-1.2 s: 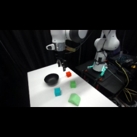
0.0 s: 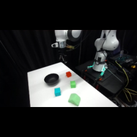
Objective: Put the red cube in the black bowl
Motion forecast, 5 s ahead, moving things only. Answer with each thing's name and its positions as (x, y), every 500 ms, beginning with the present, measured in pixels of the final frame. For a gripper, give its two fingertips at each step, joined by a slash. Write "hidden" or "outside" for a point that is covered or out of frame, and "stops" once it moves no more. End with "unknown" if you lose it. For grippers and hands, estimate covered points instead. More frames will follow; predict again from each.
red cube: (69, 74) (69, 74) (69, 74) (69, 74) (69, 74) (69, 74) (68, 74) (66, 71) (62, 65) (55, 63) (51, 67)
gripper: (61, 62)/(65, 65) (62, 64)/(65, 67) (64, 67)/(67, 70) (65, 69)/(68, 72) (67, 71)/(70, 74) (67, 73)/(70, 76) (68, 74)/(69, 76) (66, 71)/(68, 73) (62, 65)/(63, 67) (56, 63)/(57, 65) (52, 67)/(53, 69)

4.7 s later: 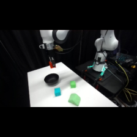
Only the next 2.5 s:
red cube: (52, 65) (51, 69) (51, 73) (52, 76) (53, 78) (54, 80)
gripper: (53, 65)/(54, 67) (51, 69)/(52, 71) (52, 73)/(52, 75) (53, 75)/(53, 77) (52, 72)/(52, 76) (49, 64)/(48, 68)

